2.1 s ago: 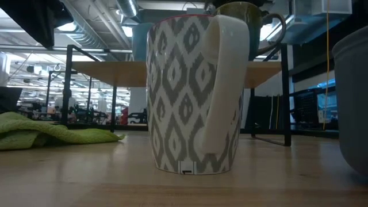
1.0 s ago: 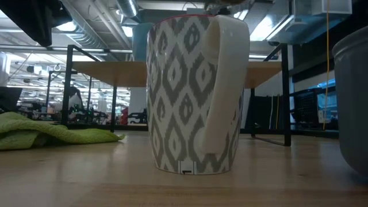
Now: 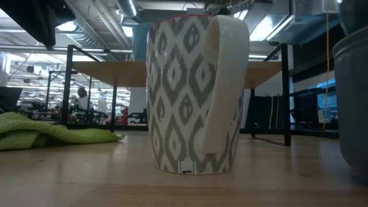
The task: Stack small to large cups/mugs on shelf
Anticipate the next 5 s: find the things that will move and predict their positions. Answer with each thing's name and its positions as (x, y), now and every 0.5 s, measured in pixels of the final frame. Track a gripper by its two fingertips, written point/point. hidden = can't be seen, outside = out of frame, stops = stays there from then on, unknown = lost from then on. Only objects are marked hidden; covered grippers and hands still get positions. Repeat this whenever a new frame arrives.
green and brown glazed mug: (365, 9) (363, 40) hidden hidden (362, 104) stops
white and gray patterned mug: (197, 94) (197, 94) (197, 94) (197, 94) (197, 94) (197, 94) (197, 94) (197, 94) (206, 93) (207, 90) (204, 85)
robot's left gripper: (50, 45)/(44, 41) (39, 45)/(31, 40) (36, 44)/(28, 39) (33, 44)/(24, 39) (34, 43)/(25, 38) (46, 45)/(39, 41) (41, 42)/(33, 37) (34, 39)/(25, 34) (34, 40)/(25, 35) (38, 42)/(30, 38) (42, 42)/(34, 38)
robot's right gripper: outside outside outside outside outside (340, 1)/(355, 8) (252, 20)/(266, 32) (226, 39)/(244, 53) (227, 65)/(246, 77) (221, 66)/(237, 76) (224, 73)/(228, 75)

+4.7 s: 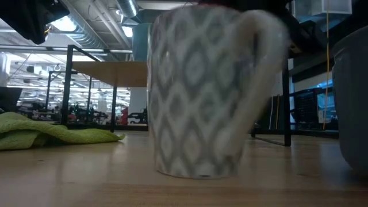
white and gray patterned mug: (207, 90) (202, 82) (192, 51) (198, 21) (199, 22) (199, 30) (197, 34) (196, 38) (194, 39) stops
robot's left gripper: (38, 42)/(31, 38) (43, 42)/(36, 38) (44, 42)/(37, 39) (46, 42)/(39, 39) (51, 39)/(45, 35) (55, 58)/(50, 56) (62, 63)/(57, 60) (67, 62)/(63, 59) (67, 62)/(63, 59) (68, 61)/(64, 58) (66, 59)/(62, 56)
robot's right gripper: (221, 68)/(231, 75) (219, 74)/(225, 78) (221, 50)/(225, 52) (213, 4)/(216, 5) (212, 14)/(214, 15) (207, 27)/(209, 28) (208, 35)/(210, 36) (205, 40)/(207, 41) (201, 35)/(205, 38) (214, 7)/(218, 10) outside

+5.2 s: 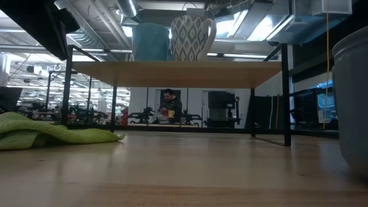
green and brown glazed mug: (362, 106) (362, 106) (362, 106) (362, 106) (362, 106) (361, 94) (359, 79) (359, 68) hidden hidden hidden
robot's left gripper: (63, 59)/(58, 56) (58, 56)/(52, 52) (62, 58)/(57, 54) stops

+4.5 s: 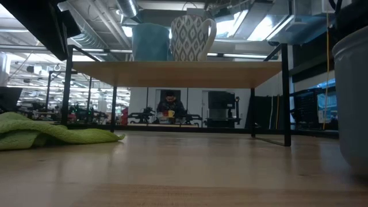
white and gray patterned mug: (191, 39) (191, 39) (191, 39) (191, 39) (191, 39) (191, 39) (187, 38) (186, 38) (184, 38) stops
robot's left gripper: (64, 59)/(60, 55) (64, 59)/(60, 55) (65, 59)/(60, 55) (66, 59)/(62, 55) (67, 57)/(63, 53) (61, 55)/(56, 51) (60, 54)/(56, 50) (63, 54)/(58, 50) (63, 54)/(59, 50) (64, 54)/(60, 50) (69, 49)/(66, 45)
robot's right gripper: outside outside outside outside/(311, 4) (236, 20)/(236, 20) (216, 35)/(217, 35) (204, 34)/(204, 35) (210, 33)/(210, 33) (199, 13)/(199, 13) outside outside

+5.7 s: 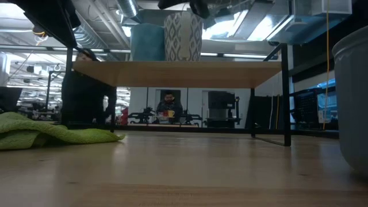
white and gray patterned mug: (183, 37) (183, 37) (183, 37) (183, 37) (183, 37) (185, 37) (188, 37) (191, 37) (185, 37) stops
robot's left gripper: (73, 46)/(69, 42) (74, 46)/(71, 42) (78, 48)/(75, 44) (78, 48)/(75, 44) (80, 48)/(76, 44) (77, 51)/(74, 47) stops
robot's right gripper: (158, 3)/(158, 3) (160, 8)/(160, 8) (170, 19)/(170, 19) (181, 15)/(181, 15) (199, 18)/(204, 23) (197, 26)/(204, 31) (194, 28)/(201, 33) (201, 30)/(206, 33) (208, 9)/(212, 12) (283, 34)/(288, 36) outside

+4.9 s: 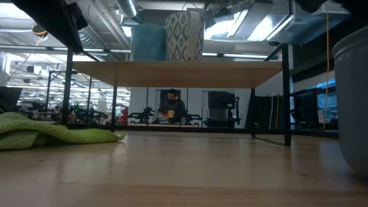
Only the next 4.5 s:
green and brown glazed mug: hidden hidden hidden hidden hidden (354, 40) (298, 18) (250, 12) (239, 22) (240, 30)
robot's left gripper: (79, 52)/(76, 48) (74, 52)/(70, 48) (73, 51)/(69, 47) (73, 51)/(69, 47) (73, 51)/(69, 47) (74, 51)/(69, 47) (86, 50)/(83, 46) (76, 48)/(72, 43) (66, 42)/(61, 37) (63, 42)/(59, 36)
robot's right gripper: outside outside outside outside outside outside outside outside (248, 12)/(251, 13) (252, 25)/(255, 26)

